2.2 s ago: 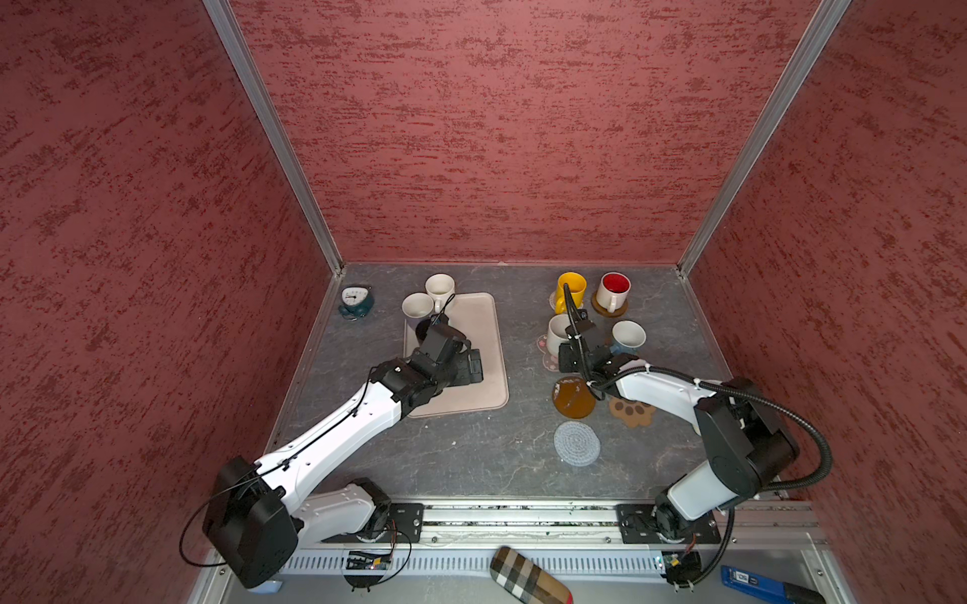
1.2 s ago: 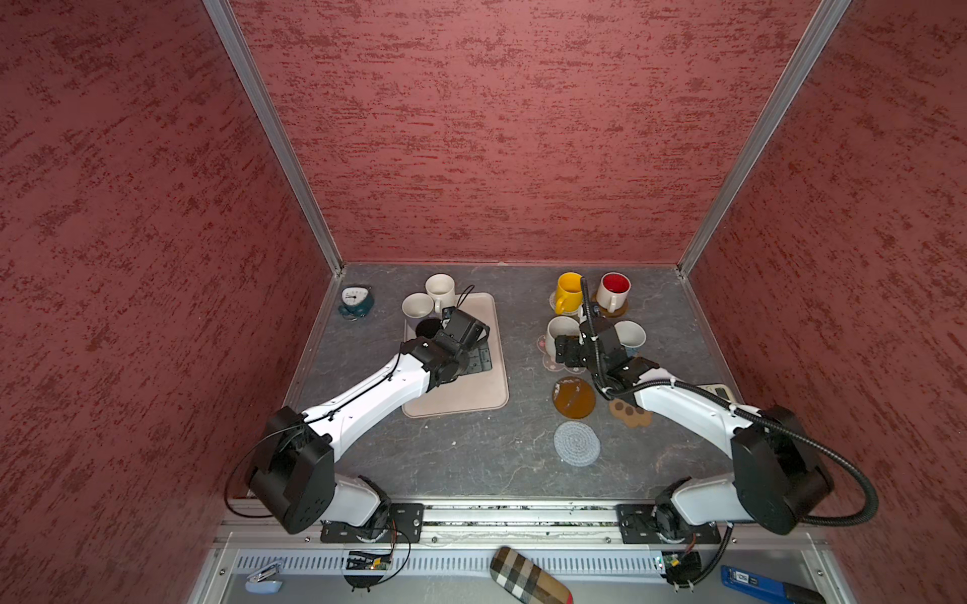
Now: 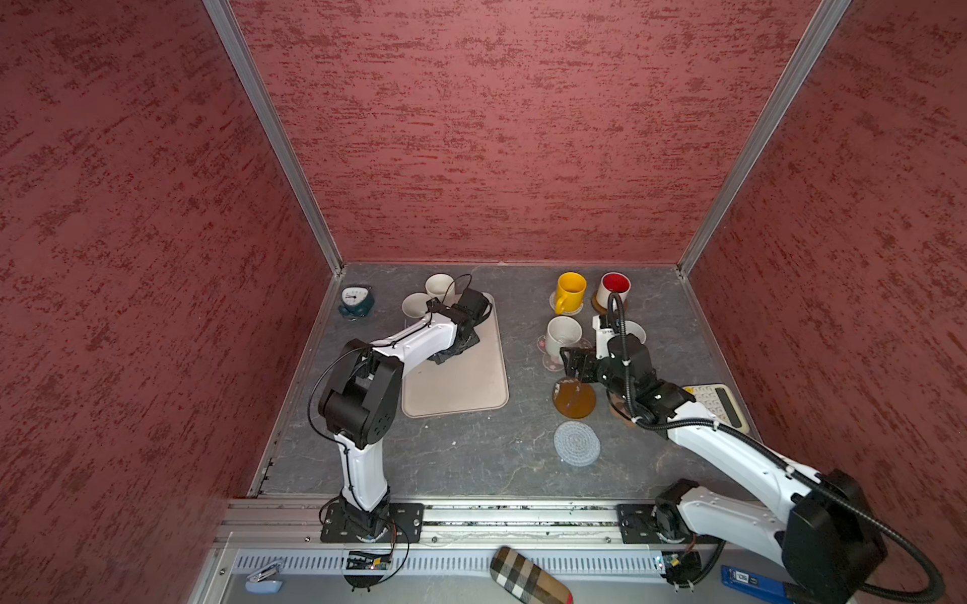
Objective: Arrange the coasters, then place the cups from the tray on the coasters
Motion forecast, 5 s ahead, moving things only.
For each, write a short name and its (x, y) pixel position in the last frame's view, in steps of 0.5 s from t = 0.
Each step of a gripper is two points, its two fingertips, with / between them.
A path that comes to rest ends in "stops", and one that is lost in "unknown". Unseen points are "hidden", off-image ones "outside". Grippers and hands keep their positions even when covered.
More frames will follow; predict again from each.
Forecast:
black mug: hidden hidden hidden hidden hidden hidden (478, 326) (539, 340) (598, 358) (632, 379) (636, 387)
robot's left gripper: (438, 352)/(462, 339) (435, 357)/(453, 348) (422, 363)/(436, 355) (426, 357)/(436, 352) (429, 356)/(434, 354) (435, 358)/(441, 356) (471, 344)/(477, 344) (528, 354)/(533, 357) (584, 369)/(589, 373) (613, 389)/(618, 394) (619, 396)/(623, 401)
robot's right gripper: (561, 350)/(592, 350) (560, 352)/(590, 351) (559, 353)/(589, 352) (558, 353)/(589, 353) (558, 353)/(589, 353) (558, 352)/(590, 351) (572, 331)/(605, 335) (625, 312)/(655, 329) (670, 314)/(687, 341) (688, 309)/(699, 338) (689, 310)/(700, 338)

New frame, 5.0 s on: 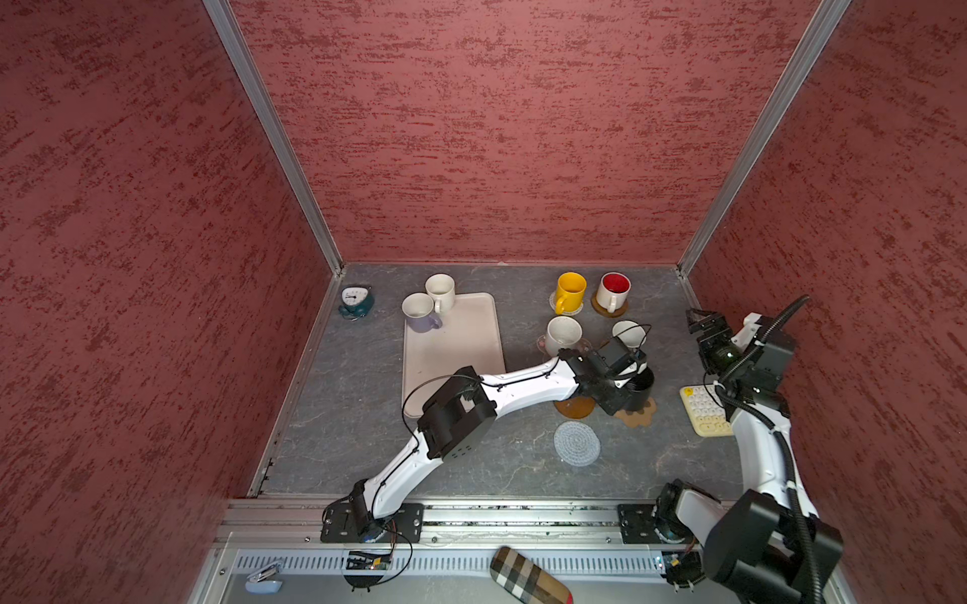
robot's left gripper: (619, 396)/(623, 401) (623, 400)/(627, 404) (622, 400)/(626, 405) (622, 389)/(637, 407) (614, 369)/(640, 401) (530, 320)/(568, 337) (431, 344)/(469, 338) (396, 361)/(430, 344) (390, 372)/(423, 353) stops
robot's right gripper: (689, 310)/(700, 338) (687, 312)/(697, 341) (686, 313)/(697, 340) (686, 313)/(696, 340) (684, 313)/(696, 340) (626, 296)/(647, 312) (530, 294)/(556, 295) (474, 301)/(497, 296) (445, 318)/(461, 310) (429, 328)/(444, 319) (424, 326)/(437, 318)

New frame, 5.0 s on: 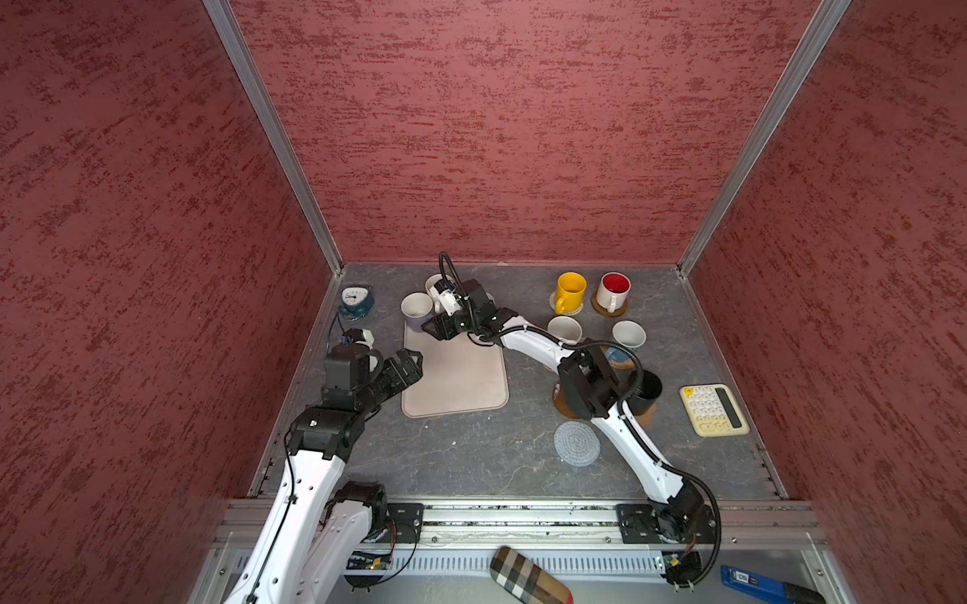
lavender mug: (420, 313) (420, 313) (421, 310) (422, 312) (433, 325) (452, 344) (459, 349) (460, 348) (461, 346) (463, 345) (471, 341)
robot's left gripper: (388, 374)/(420, 356) (388, 374)/(420, 355) (387, 374)/(419, 355) (386, 374)/(418, 355) (385, 374)/(417, 355) (385, 371)/(417, 351) (388, 368)/(418, 349) (391, 371)/(421, 351) (392, 371)/(421, 351) (392, 371)/(421, 351) (406, 364)/(441, 351)
robot's right gripper: (424, 326)/(437, 318) (424, 329)/(433, 325) (429, 323)/(433, 321) (428, 326)/(433, 324) (432, 337)/(436, 334) (461, 359)/(465, 356) (470, 363)/(478, 358) (470, 368)/(480, 362) (471, 364)/(476, 361) (473, 363)/(477, 361) (482, 361)/(486, 358)

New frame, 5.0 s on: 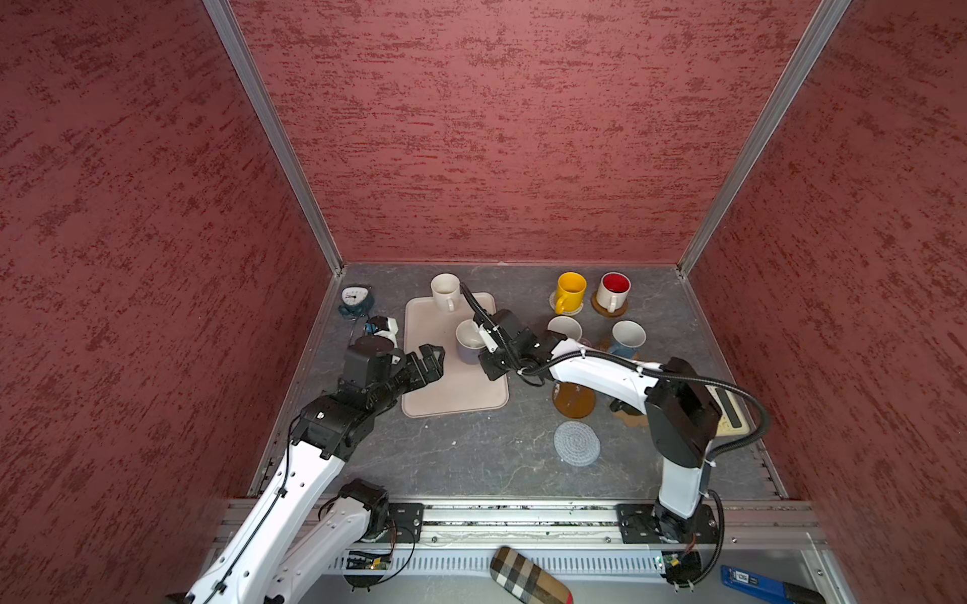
lavender mug: (471, 341) (510, 351) (547, 371) (570, 385) stops
robot's left gripper: (407, 364)/(443, 351) (434, 355)/(473, 348) (462, 352)/(501, 347) (465, 350)/(503, 346) (465, 351)/(503, 346) (464, 352)/(503, 347) (458, 351)/(496, 345) (440, 337)/(471, 328) (442, 313)/(462, 309) (438, 305)/(457, 301) (441, 305)/(454, 303)
robot's right gripper: (483, 361)/(487, 358) (521, 375)/(526, 372) (560, 399)/(565, 396) (580, 407)/(585, 406) (577, 403)/(582, 402) (580, 407)/(586, 406) (572, 405)/(590, 402) (568, 388)/(595, 385) (561, 368)/(590, 362) (553, 364)/(582, 356) (550, 364)/(580, 355)

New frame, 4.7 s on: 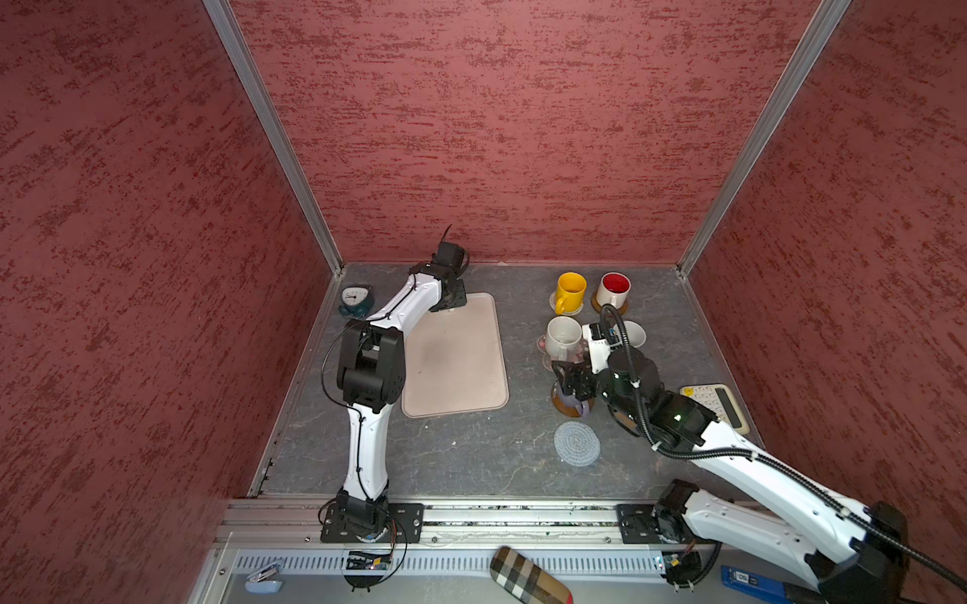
cream white mug: hidden hidden hidden hidden (489, 299) (510, 328) (538, 370) (556, 400) (569, 420) (576, 431) (582, 434)
robot's left gripper: (440, 302)/(456, 299) (442, 305)/(453, 304) (446, 303)/(451, 303) (448, 304)/(452, 304) (471, 304)/(476, 304) (497, 341)/(502, 342) (522, 385)/(526, 388) (538, 413)/(542, 417) (550, 430)/(553, 435) (554, 438)/(556, 443) (562, 439)/(564, 444)
robot's right gripper: (552, 364)/(582, 356) (549, 364)/(579, 356) (549, 365)/(579, 356) (547, 365)/(581, 355) (558, 342)/(594, 337) (588, 317)/(620, 325) (607, 304)/(635, 318) stops

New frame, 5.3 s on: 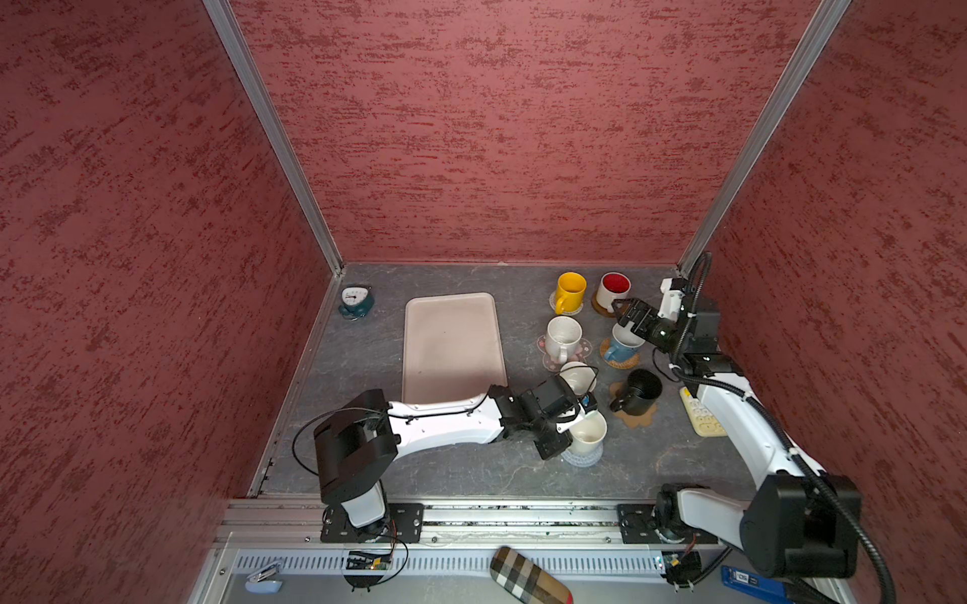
robot's left gripper: (566, 437)/(568, 442) (566, 433)/(573, 448) (561, 419)/(578, 454) (532, 346)/(563, 380) (391, 323)/(431, 316) (370, 350)/(407, 338) (375, 338)/(409, 329) (378, 335)/(412, 331) stops
robot's right gripper: (614, 302)/(639, 316) (615, 302)/(640, 316) (615, 302)/(641, 316) (643, 309)/(677, 322) (643, 331)/(681, 340) (640, 334)/(678, 343) (634, 336)/(671, 342) stops

